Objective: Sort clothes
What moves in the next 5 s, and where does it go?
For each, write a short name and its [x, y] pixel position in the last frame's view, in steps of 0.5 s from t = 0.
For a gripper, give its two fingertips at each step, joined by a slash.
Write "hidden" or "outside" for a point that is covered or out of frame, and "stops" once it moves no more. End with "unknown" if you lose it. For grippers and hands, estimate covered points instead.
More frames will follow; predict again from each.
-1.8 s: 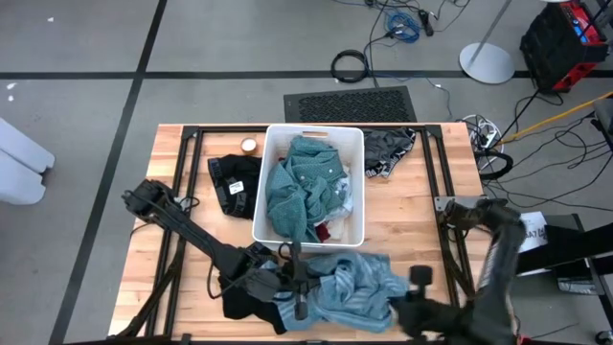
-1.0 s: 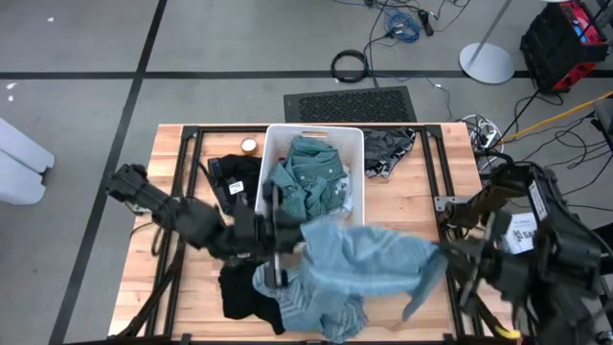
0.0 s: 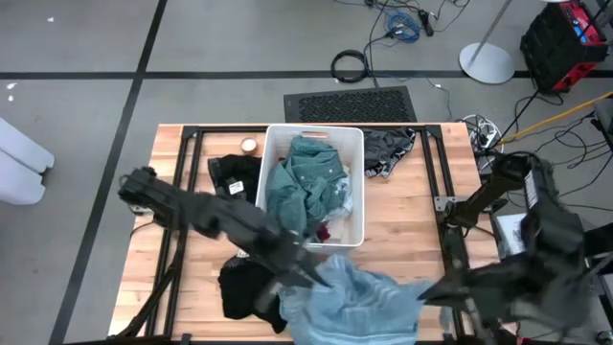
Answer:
blue striped shirt: [354, 307] [346, 308] [348, 308] [349, 309] [350, 309] [363, 284] [378, 253] [394, 222] [394, 199] [395, 176] [390, 268]
robot's left gripper: [329, 290]/[329, 292] [367, 295]/[367, 296] [360, 297]/[360, 298] [361, 296]/[361, 297] [356, 295]/[355, 300] [339, 262]/[339, 277] [322, 262]/[323, 279] [310, 252]/[312, 269] [305, 234]/[308, 251] stops
robot's right gripper: [418, 300]/[418, 300] [372, 315]/[372, 315] [368, 297]/[368, 296] [363, 303]/[360, 284] [358, 300]/[356, 288] [365, 306]/[365, 306] [415, 243]/[415, 243] [439, 141]/[439, 141] [494, 35]/[494, 35] [412, 176]/[412, 176] [415, 303]/[415, 303]

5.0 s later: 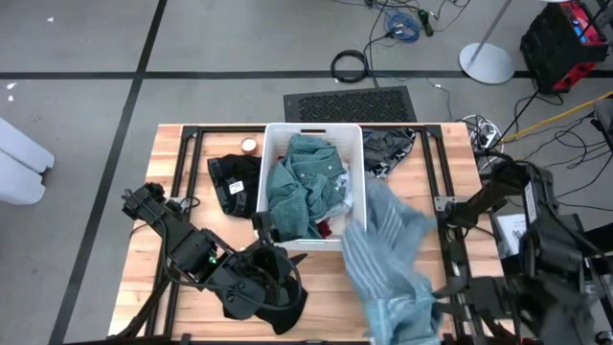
blue striped shirt: [390, 268] [389, 272] [388, 274] [388, 274] [387, 274] [387, 275] [386, 279] [390, 279] [396, 278] [395, 241] [349, 178]
robot's left gripper: [303, 236]/[306, 253] [303, 238]/[307, 255] [306, 237]/[309, 254] [306, 237]/[309, 254] [306, 240]/[309, 257] [309, 238]/[313, 256] [317, 240]/[321, 259] [318, 240]/[322, 259] [315, 241]/[318, 259] [282, 209]/[287, 224] [266, 167]/[272, 182]
robot's right gripper: [415, 303]/[415, 303] [414, 279]/[414, 279] [418, 258]/[418, 258] [408, 244]/[413, 237] [400, 256]/[411, 246] [404, 258]/[411, 251] [404, 261]/[405, 260] [400, 278]/[400, 278] [417, 284]/[417, 283] [454, 210]/[453, 209] [363, 139]/[363, 138]

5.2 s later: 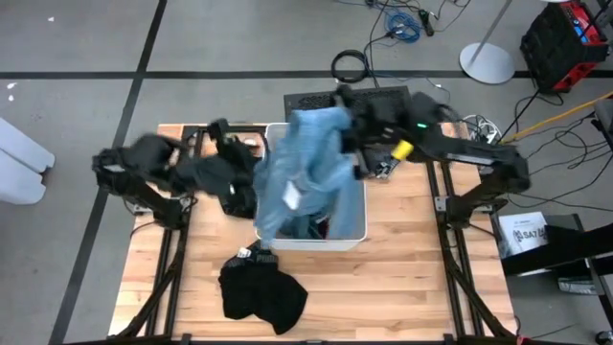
blue striped shirt: [308, 171] [294, 170] [298, 168] [307, 167] [319, 165] [319, 190] [320, 182] [321, 178] [323, 177] stops
white laundry basket: [312, 185] [312, 185] [312, 185] [312, 185] [317, 183] [320, 205] [321, 193] [322, 189] stops
robot's left gripper: [259, 148]/[265, 164] [230, 135]/[236, 150] [225, 130]/[230, 146] [234, 129]/[239, 146] [234, 130]/[238, 146] [233, 130]/[238, 146] [237, 134]/[242, 150] [238, 134]/[242, 151] [238, 134]/[242, 151] [248, 159]/[251, 174] [264, 206]/[265, 218]
robot's right gripper: [316, 131]/[316, 130] [300, 133]/[300, 133] [354, 120]/[354, 119] [297, 161]/[297, 160] [316, 170]/[316, 169] [312, 202]/[312, 202] [312, 184]/[313, 183] [310, 187]/[312, 179] [317, 173]/[319, 159] [345, 142]/[350, 127] [383, 123]/[396, 115]

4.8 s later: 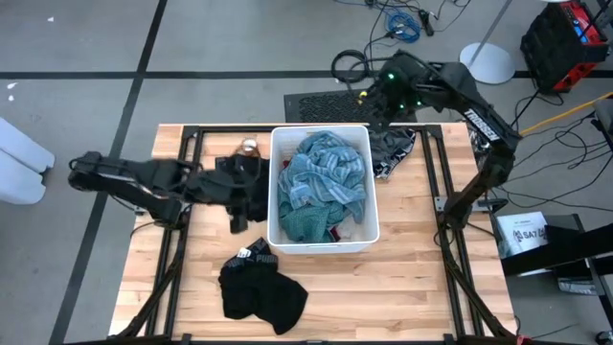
gray boxer briefs: [389, 151] [389, 151] [389, 151] [388, 153] [388, 154] [389, 155] [404, 174] [424, 185] [444, 177] [461, 157] [478, 153]
robot's left gripper: [265, 190]/[267, 204] [268, 218]/[270, 231] [275, 217]/[276, 230] [268, 220]/[270, 232] [268, 228]/[268, 241] [272, 238]/[270, 252] [282, 241]/[278, 258] [311, 253]/[309, 270] [330, 261]/[328, 278] stops
robot's right gripper: [373, 116]/[384, 106] [392, 131]/[404, 127] [392, 148]/[404, 146] [394, 161]/[404, 158] [397, 167]/[397, 167] [397, 142]/[397, 142] [419, 134]/[419, 134] [451, 149]/[451, 149] [487, 128]/[487, 128] [562, 72]/[562, 72] [527, 91]/[527, 91]

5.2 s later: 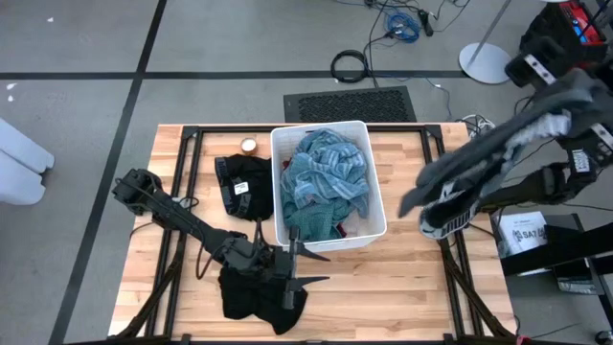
gray boxer briefs: [488, 161] [442, 204] [419, 281] [377, 278] [336, 274] [351, 292] [347, 276] [345, 270] [346, 273] stops
robot's left gripper: [331, 262]/[330, 279] [330, 264]/[329, 282] [320, 289]/[317, 307] [311, 304]/[307, 322] [314, 286]/[317, 301] [319, 313]/[318, 321] [316, 310]/[314, 326] [321, 293]/[322, 311] [317, 275]/[322, 291] [322, 279]/[323, 296] [326, 290]/[326, 308]
robot's right gripper: [552, 108]/[552, 108] [504, 160]/[504, 160] [470, 284]/[470, 284] [353, 293]/[353, 293] [344, 278]/[344, 278] [354, 282]/[354, 282] [359, 271]/[359, 271] [357, 277]/[358, 277] [360, 281]/[360, 281] stops

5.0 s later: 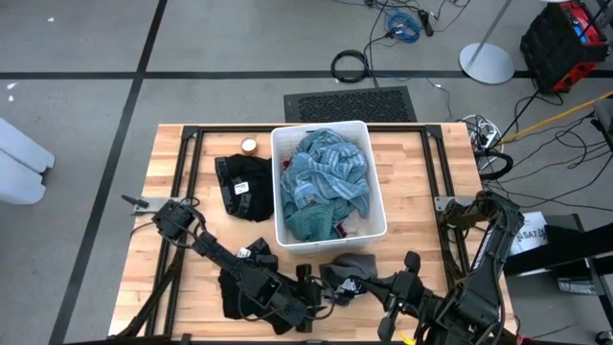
gray boxer briefs: [348, 277] [348, 277] [349, 286] [347, 292] [342, 295] [340, 293] [337, 292] [334, 292] stops
robot's left gripper: [326, 290]/[326, 308] [329, 280]/[332, 297] [321, 293]/[321, 294] [323, 297]/[323, 297] [329, 300]/[329, 300] [327, 298]/[327, 298] [329, 295]/[329, 295] [326, 294]/[326, 295] [327, 292]/[327, 299] [316, 290]/[316, 302] [305, 286]/[305, 298]
robot's right gripper: [362, 280]/[362, 280] [361, 278]/[361, 278] [370, 280]/[370, 280] [368, 314]/[368, 314] [337, 298]/[337, 298] [336, 297]/[336, 286] [326, 302]/[326, 287] [317, 303]/[317, 288] [317, 299]/[318, 286] [320, 293]/[320, 293] [323, 297]/[323, 294]

